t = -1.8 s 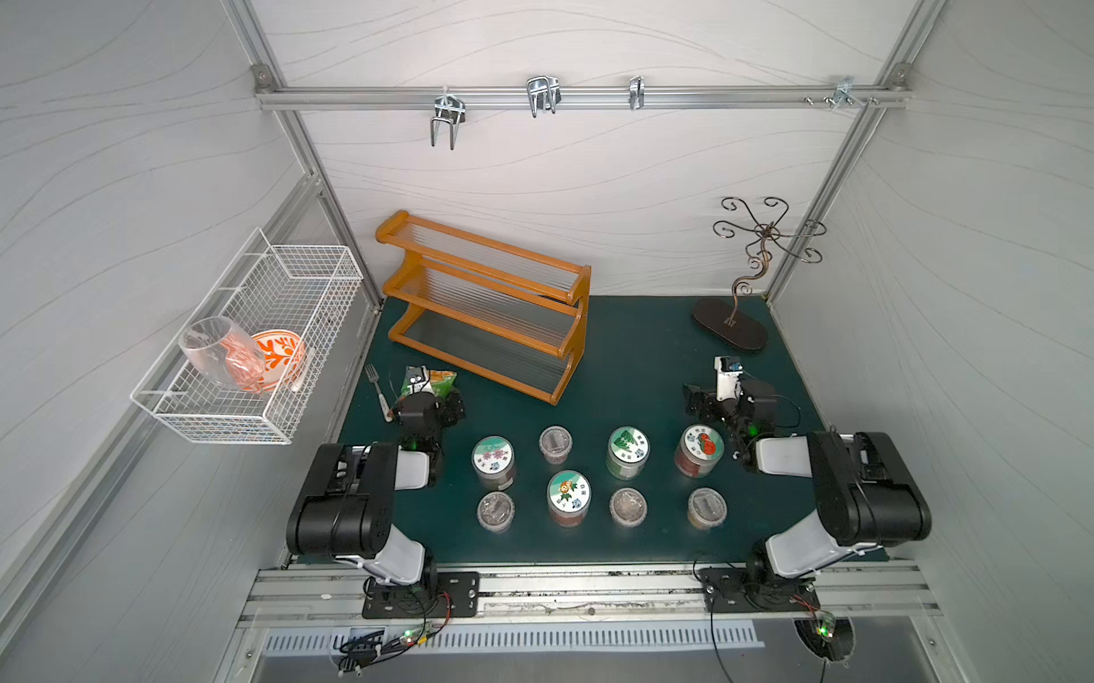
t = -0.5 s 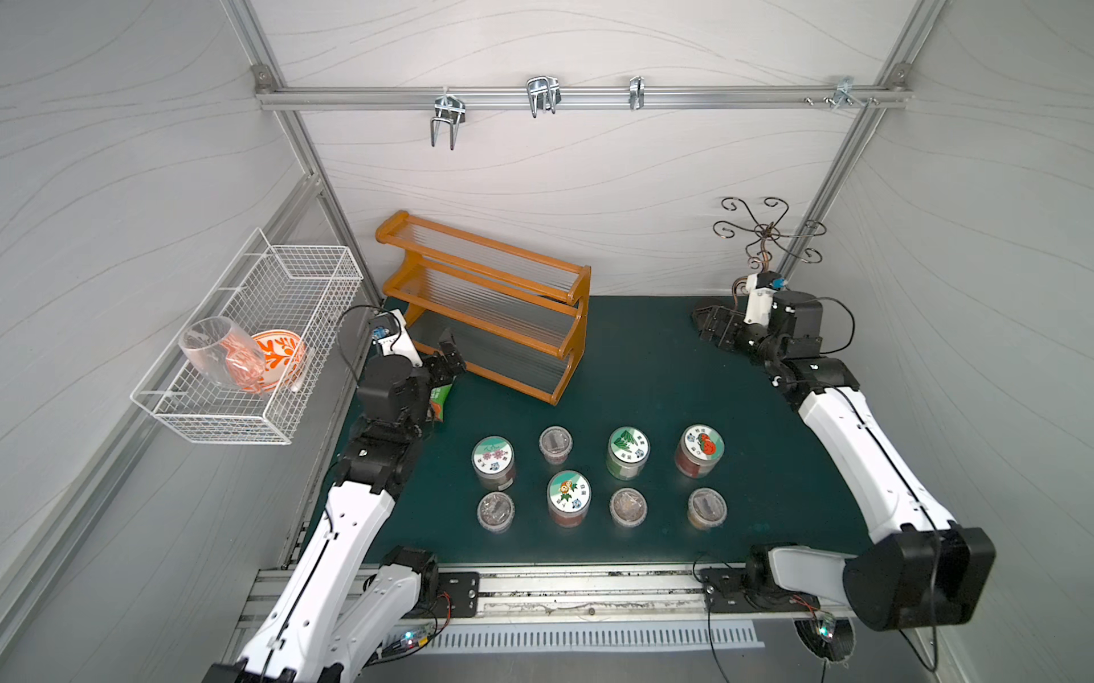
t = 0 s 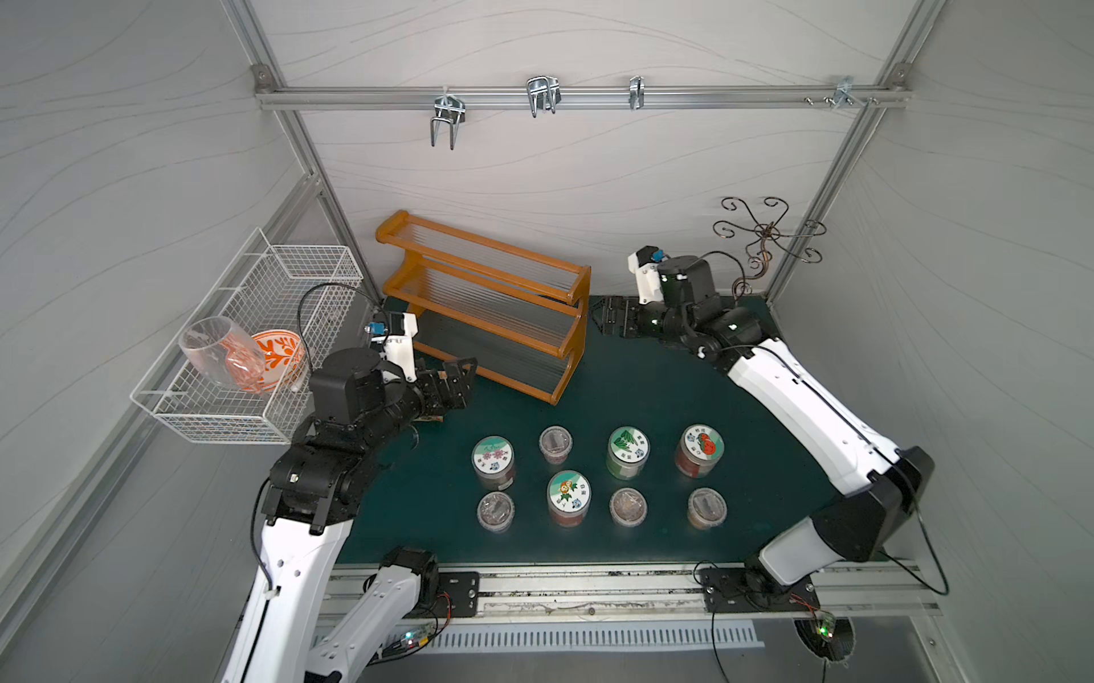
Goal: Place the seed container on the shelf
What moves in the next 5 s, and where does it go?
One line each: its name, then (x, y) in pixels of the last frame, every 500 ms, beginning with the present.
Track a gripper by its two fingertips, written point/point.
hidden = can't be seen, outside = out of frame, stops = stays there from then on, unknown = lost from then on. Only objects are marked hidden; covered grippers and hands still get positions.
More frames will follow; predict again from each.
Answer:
orange wooden three-tier shelf: (489, 304) (489, 304) (495, 306) (502, 308) (509, 311) (534, 316) (559, 321) (574, 324) stops
green snack bag: (427, 394) (427, 394) (427, 394) (427, 394) (429, 398) (428, 406) (426, 414) stops
left gripper: (473, 360)/(473, 391) (480, 379)/(477, 408) (479, 383)/(476, 412) (478, 386)/(475, 415) (479, 389)/(475, 418) (483, 394)/(479, 422) (487, 399)/(483, 426) (489, 401)/(485, 429) (489, 401)/(485, 429) (487, 406)/(484, 434) (484, 413)/(480, 441)
right gripper: (595, 326)/(591, 302) (561, 312)/(557, 294) (576, 306)/(573, 287) (591, 299)/(590, 279) (607, 294)/(609, 273) (638, 296)/(641, 276) (670, 298)/(673, 278) (689, 300)/(690, 281) (678, 313)/(675, 293) (609, 403)/(597, 379) (574, 434)/(579, 416)

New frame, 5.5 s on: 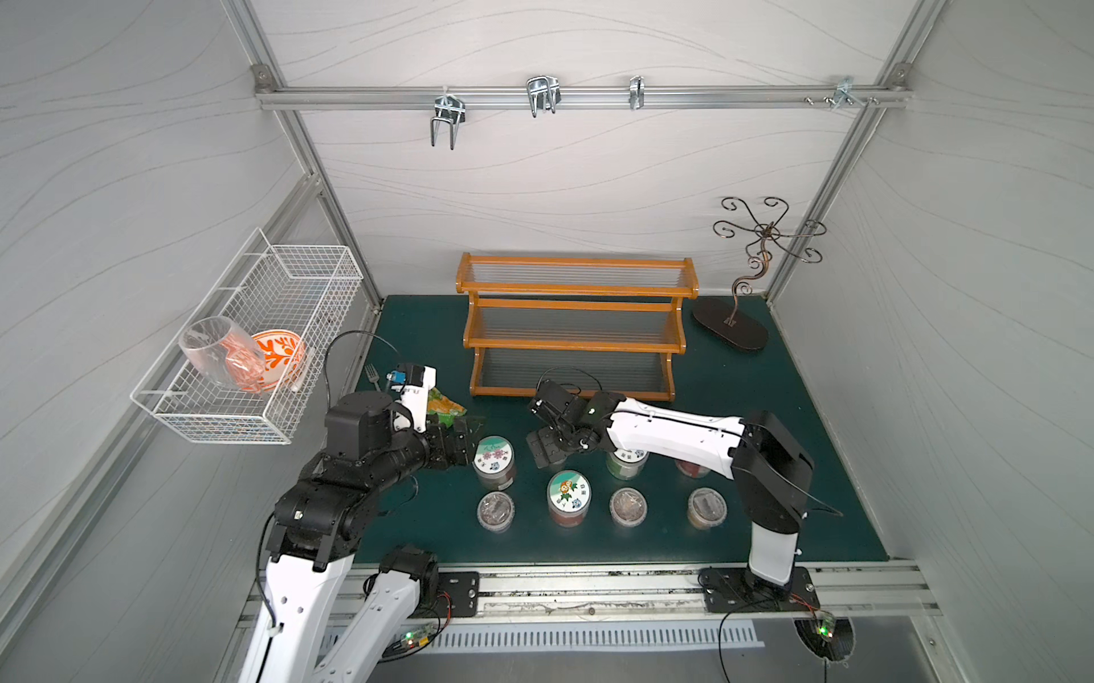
small clear seed container: (556, 446) (556, 446) (558, 437) (576, 399) (591, 388) (596, 395) (600, 400) (605, 402) (594, 385) (558, 346) (520, 305)
left gripper: (480, 420)/(477, 447) (480, 420)/(477, 447) (484, 418)/(480, 447) (502, 405)/(496, 438) (574, 429)/(576, 439) (590, 409)/(596, 424) (601, 397)/(611, 415) (603, 395)/(614, 414) (586, 381)/(604, 400) (545, 350)/(575, 361) (505, 312)/(537, 316)
right gripper: (538, 464)/(562, 452) (542, 463)/(567, 452) (546, 453)/(570, 443) (562, 413)/(586, 401) (581, 398)/(600, 386) (587, 405)/(604, 392) (592, 410)/(609, 396) (597, 409)/(606, 388) (600, 405)/(588, 378) (638, 404)/(617, 377) (653, 413)/(634, 387)

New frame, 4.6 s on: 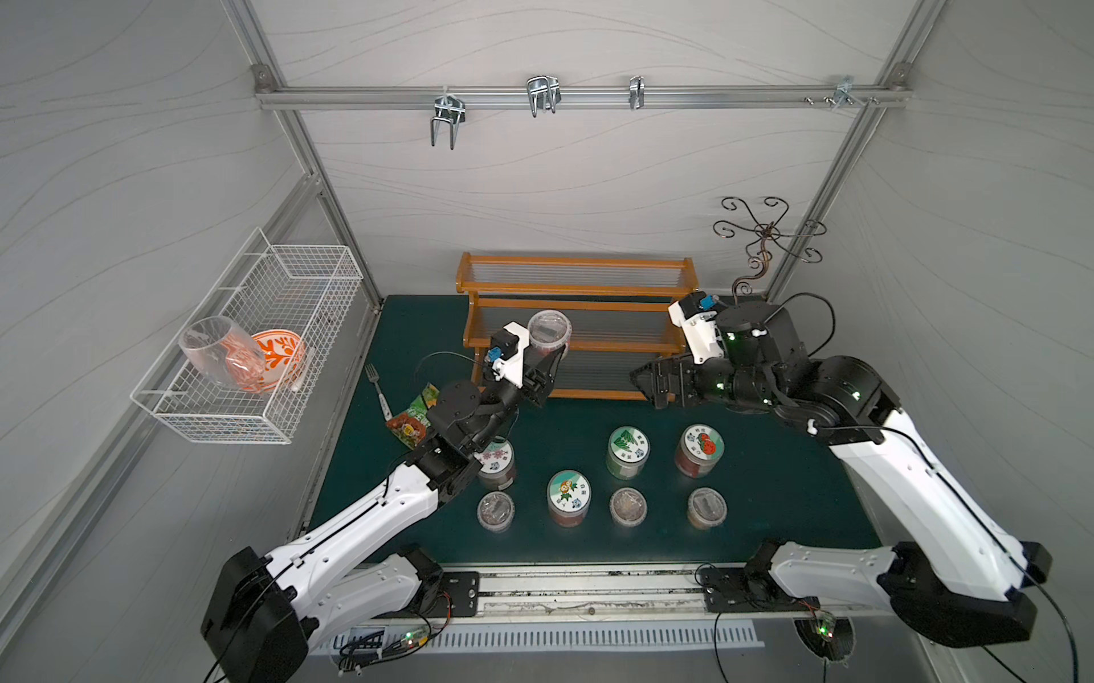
small clear seed container: (549, 336) (509, 294) (498, 269) (501, 265) (499, 264) (495, 262) stops
left gripper: (533, 341)/(566, 350) (494, 301)/(527, 304) (482, 277)/(515, 279) (485, 271)/(518, 273) (482, 270)/(516, 272) (472, 270)/(516, 273) (477, 277)/(506, 278) (483, 279)/(500, 279) (484, 274)/(501, 274) (482, 297)/(500, 295) (480, 324)/(498, 319)
right gripper: (651, 405)/(629, 376) (653, 417)/(636, 391) (651, 417)/(634, 393) (651, 418)/(634, 394) (651, 417)/(634, 393) (651, 418)/(634, 394) (652, 419)/(634, 397) (654, 419)/(636, 396) (655, 418)/(638, 394) (642, 451)/(625, 427) (629, 485)/(613, 461)

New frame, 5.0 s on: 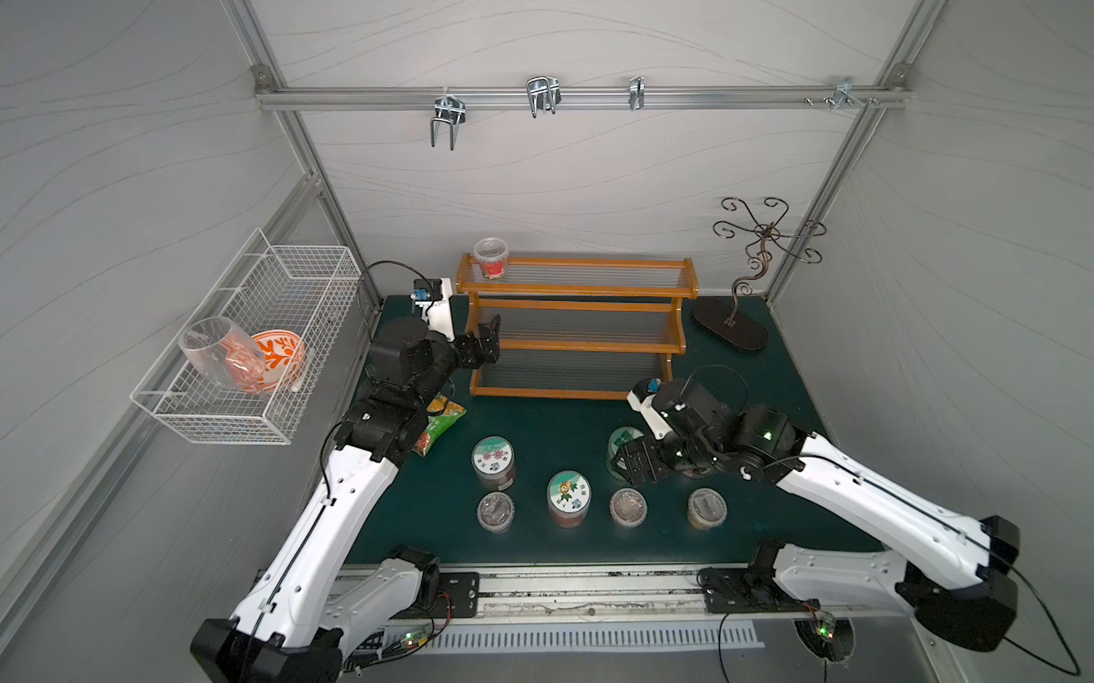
small clear seed container: (627, 507) (627, 507) (627, 507) (627, 507) (627, 507) (627, 495) (644, 455) (646, 449) (643, 450) stops
left gripper: (480, 321)/(499, 316) (475, 361)/(487, 366) (469, 400)/(476, 417) (468, 411)/(473, 432) (468, 413)/(473, 435) (492, 416)/(488, 441) (534, 406)/(559, 445) (596, 431)/(623, 472) (619, 438)/(645, 473) stops
right gripper: (629, 483)/(612, 459) (622, 507)/(624, 487) (615, 531)/(637, 515) (614, 529)/(642, 515) (614, 522)/(643, 511) (615, 511)/(641, 499) (632, 464)/(656, 463) (634, 455)/(658, 460) (631, 454)/(655, 462) stops

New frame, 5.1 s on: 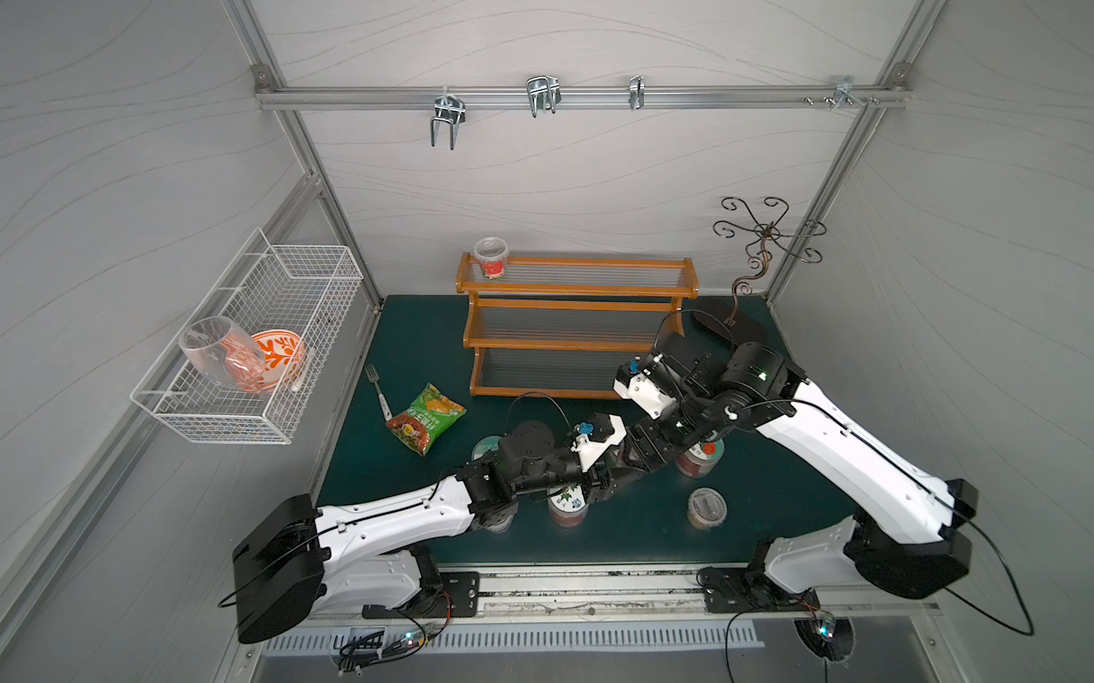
small clear seed container: (638, 456) (627, 442) (599, 376) (570, 310) (552, 282) (549, 273) (548, 270) (547, 267) stops
left gripper: (627, 442)/(650, 466) (615, 434)/(644, 454) (584, 382)/(612, 394) (555, 315)/(586, 322) (536, 287)/(569, 292) (533, 278)/(566, 279) (532, 273)/(565, 275) (528, 271)/(566, 274) (517, 273)/(566, 278) (535, 283)/(554, 283) (535, 278)/(554, 278)
right gripper: (624, 451)/(651, 468) (615, 422)/(636, 446) (657, 416)/(679, 445) (650, 437)/(672, 467) stops

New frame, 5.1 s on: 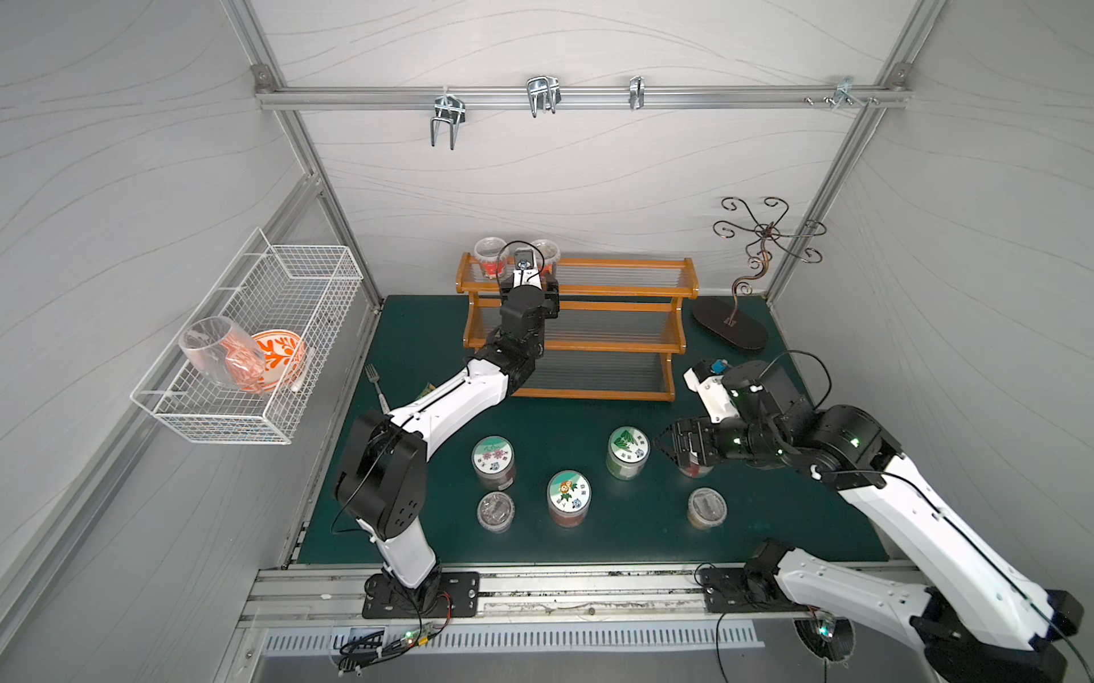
small clear seed container: (496, 511) (496, 511) (496, 511) (496, 511) (496, 511) (496, 511) (496, 511) (496, 508) (501, 495) (510, 473) (519, 462)
left gripper: (535, 277)/(554, 277) (517, 293)/(552, 299) (496, 339)/(533, 340) (486, 420)/(511, 416) (482, 499)/(504, 502) (482, 521)/(518, 522) (480, 521)/(516, 522) (481, 517)/(515, 518) (485, 502)/(520, 503) (492, 478)/(528, 480) (502, 468)/(538, 470)
right gripper: (653, 437)/(675, 464) (653, 439)/(675, 468) (650, 442)/(673, 470) (638, 442)/(662, 468) (626, 439)/(650, 463) (622, 441)/(646, 463) (619, 442)/(644, 466) (618, 445)/(644, 467) (612, 448)/(642, 472) (591, 449)/(632, 478) (556, 465)/(598, 494)

